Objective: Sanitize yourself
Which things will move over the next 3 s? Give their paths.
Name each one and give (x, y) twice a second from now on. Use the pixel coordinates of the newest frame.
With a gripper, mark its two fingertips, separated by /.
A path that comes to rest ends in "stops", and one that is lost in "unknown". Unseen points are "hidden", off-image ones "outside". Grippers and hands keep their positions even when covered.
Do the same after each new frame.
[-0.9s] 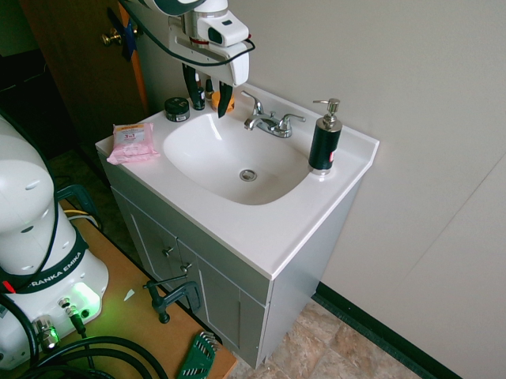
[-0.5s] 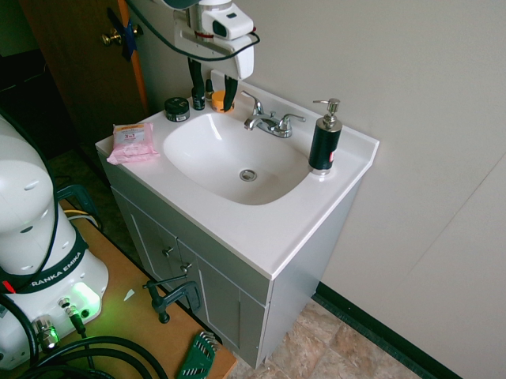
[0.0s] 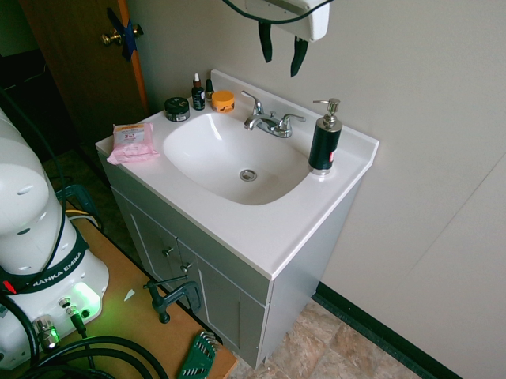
gripper: (292, 73)/(268, 59) (324, 80)/(308, 69) (340, 90)/(333, 84) (335, 96)/(335, 95) (334, 100)/(334, 100) (332, 103)/(332, 103) (324, 79)/(324, 79)

